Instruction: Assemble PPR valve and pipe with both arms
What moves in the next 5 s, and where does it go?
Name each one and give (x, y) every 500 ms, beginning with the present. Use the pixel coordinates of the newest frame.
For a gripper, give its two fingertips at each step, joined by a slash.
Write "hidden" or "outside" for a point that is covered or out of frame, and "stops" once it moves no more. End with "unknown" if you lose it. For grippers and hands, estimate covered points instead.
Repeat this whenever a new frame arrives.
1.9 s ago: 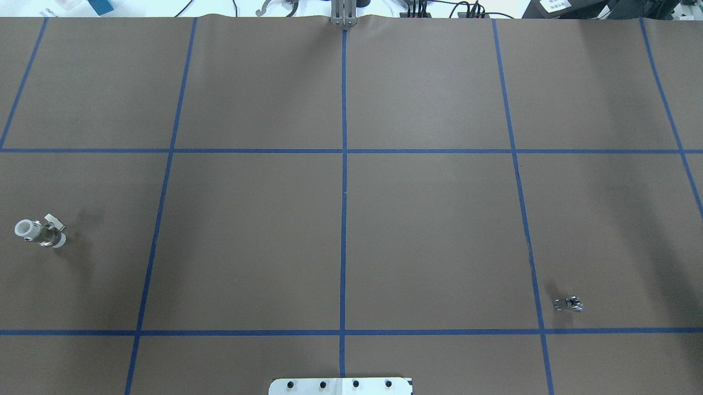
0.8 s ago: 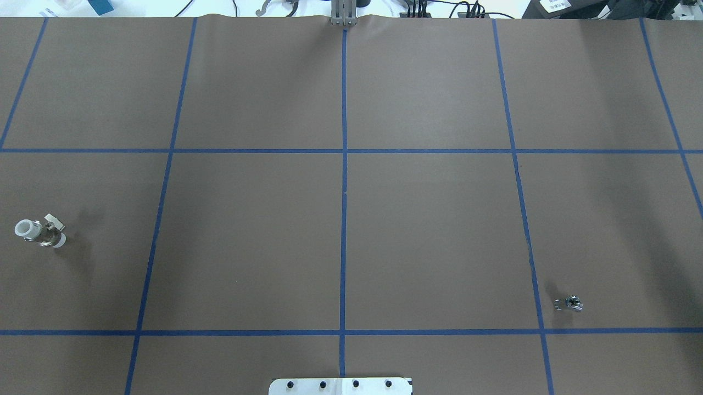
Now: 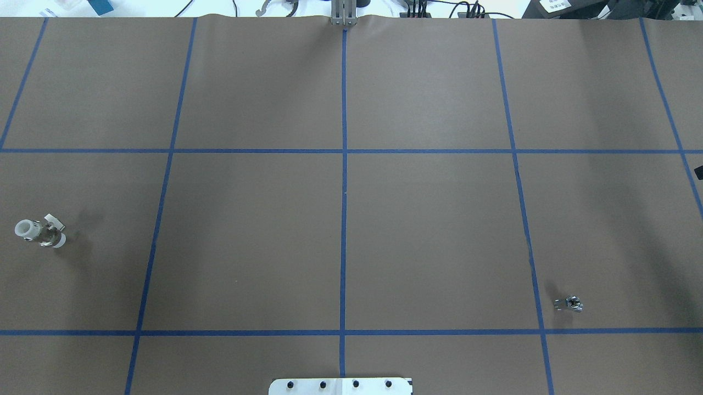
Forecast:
white PPR valve: (41, 233) (41, 233) (41, 233) (41, 233) (41, 233) (41, 233) (41, 233) (42, 232) (52, 228) (101, 206) (227, 207)
robot's left gripper: outside outside/(33, 198) outside/(37, 220) outside/(37, 227) (2, 224)/(43, 231) (7, 226)/(45, 232) (8, 226)/(45, 232) (16, 228)/(42, 233) (29, 227)/(45, 230) (80, 201)/(96, 201) (221, 207)/(239, 205)
robot's right gripper: (696, 178)/outside (687, 183)/outside (685, 185)/outside stops

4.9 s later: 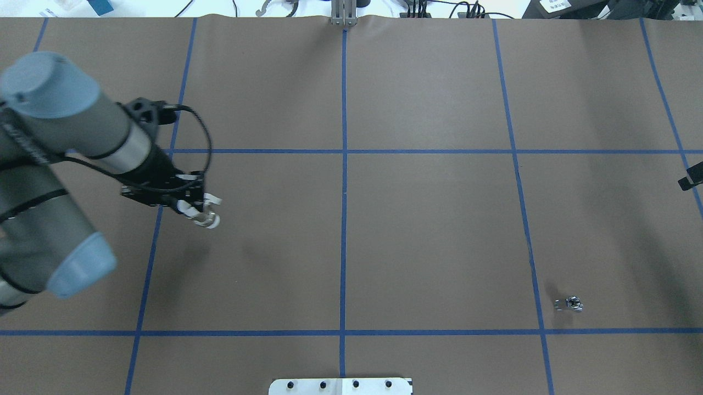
white PPR valve: (198, 211) (308, 195) (325, 189) (334, 184) (343, 179) stops
robot's left gripper: (180, 207)/(198, 206) (304, 193)/(322, 191) (330, 183)/(347, 181) (332, 179)/(348, 177) (335, 177)/(351, 175) (335, 178)/(351, 176) (336, 178)/(352, 176) (336, 178)/(352, 176) (335, 178)/(351, 176) (333, 178)/(351, 175) (328, 173)/(355, 169)

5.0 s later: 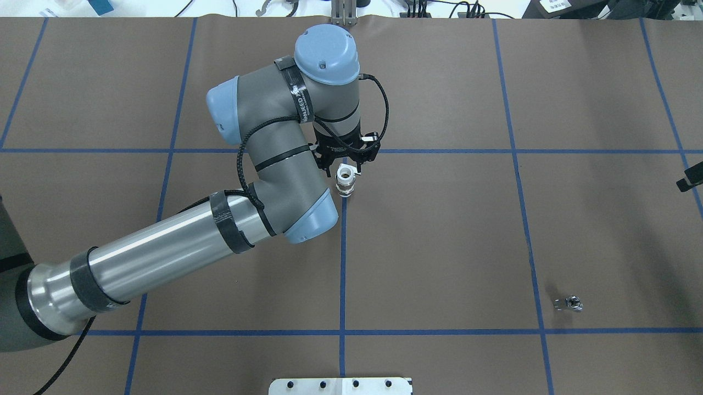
small chrome pipe fitting: (568, 304) (568, 304) (568, 304) (568, 304) (568, 304) (568, 304) (568, 304) (568, 304) (567, 304) (553, 282) (488, 232)
robot's left gripper: (328, 173)/(355, 169) (273, 180)/(302, 178) (239, 179)/(268, 177) (214, 173)/(243, 171) (202, 172)/(232, 171) (201, 173)/(231, 172) (200, 173)/(230, 172) (200, 173)/(230, 173) (200, 173)/(230, 172) (199, 173)/(229, 172) (175, 173)/(206, 173)
robot's right gripper: (679, 191)/outside (628, 196)/(667, 193) (577, 226)/(615, 224) (555, 264)/(596, 265) (548, 288)/(588, 292) (551, 295)/(589, 299) (551, 300)/(588, 304) (552, 303)/(584, 306) (561, 305)/(574, 307) (557, 294)/(570, 296) (483, 227)/(496, 231)

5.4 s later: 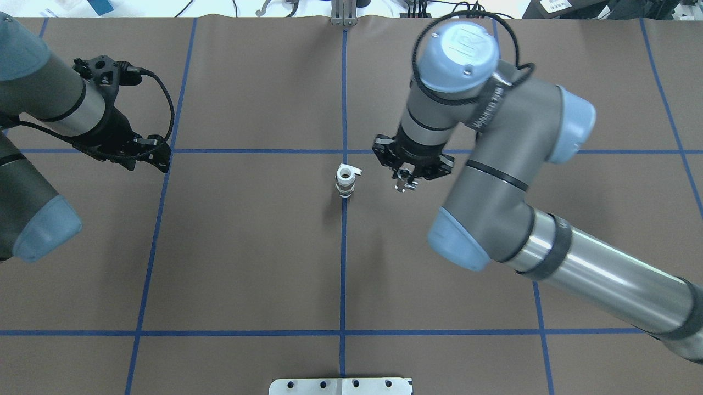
small chrome pipe fitting: (405, 180) (354, 154) (347, 153) (345, 155) (344, 156) (344, 159) (344, 162) stops
robot's right gripper: (400, 181)/(413, 185) (344, 151)/(356, 155) (343, 151)/(355, 155) (339, 155)/(352, 159) (338, 159)/(350, 163) (338, 161)/(350, 166) (338, 164)/(350, 168) (339, 166)/(351, 171) stops

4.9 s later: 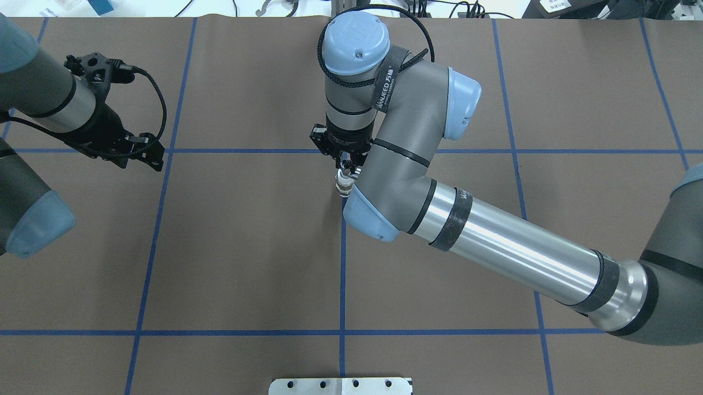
robot's left gripper: (128, 164)/(161, 167) (128, 164)/(161, 167) (122, 159)/(154, 162) (54, 145)/(85, 150) outside outside outside outside outside outside outside
robot's right gripper: (340, 169)/(352, 174) (329, 164)/(363, 175) (352, 158)/(395, 172) (463, 157)/(509, 167) (617, 156)/(664, 157) outside outside outside stops

